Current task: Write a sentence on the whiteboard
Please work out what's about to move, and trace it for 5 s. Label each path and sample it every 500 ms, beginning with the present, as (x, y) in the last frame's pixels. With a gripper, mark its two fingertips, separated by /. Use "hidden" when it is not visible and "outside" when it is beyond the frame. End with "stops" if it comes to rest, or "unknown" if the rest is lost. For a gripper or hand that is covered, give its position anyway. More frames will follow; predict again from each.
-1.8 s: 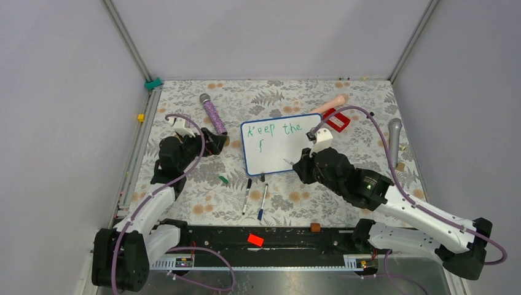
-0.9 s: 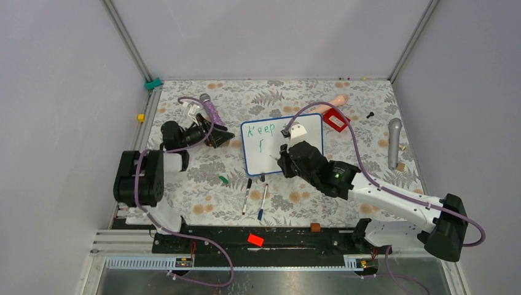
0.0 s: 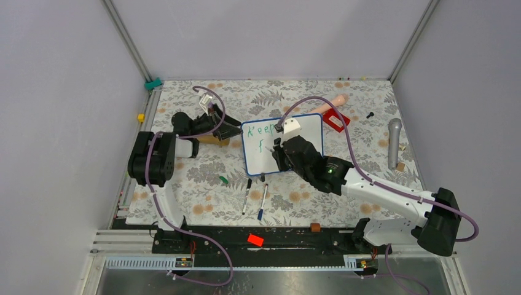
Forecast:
green-ink marker: (277, 155) (275, 154) (272, 152) (271, 151) (267, 155) (266, 159) (267, 160) (267, 161) (266, 159) (266, 156) (265, 154)
robot's right gripper: (274, 153)/(276, 152) (273, 151)/(274, 150) (269, 150)/(271, 149) (267, 149)/(269, 148) (263, 154)/(264, 153) stops

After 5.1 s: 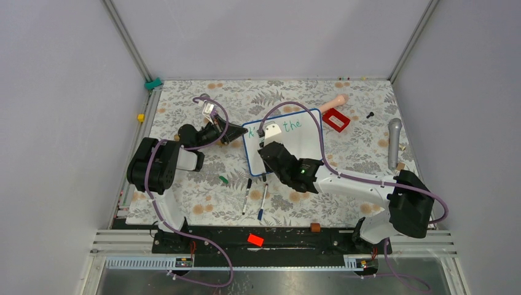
green-ink marker: (265, 154) (265, 154) (263, 153) (262, 153) (265, 153) (270, 154) (275, 156) (278, 159) (282, 161) (280, 160) (278, 158)
robot's right gripper: (266, 154)/(268, 153) (266, 154)/(268, 153) (265, 153)/(266, 153) (264, 152)/(265, 151) (267, 151)/(268, 151) (269, 150)/(271, 150) (280, 148)/(281, 148) (278, 155)/(280, 154) (282, 161)/(284, 161) (278, 157)/(279, 156) (275, 156)/(276, 155)

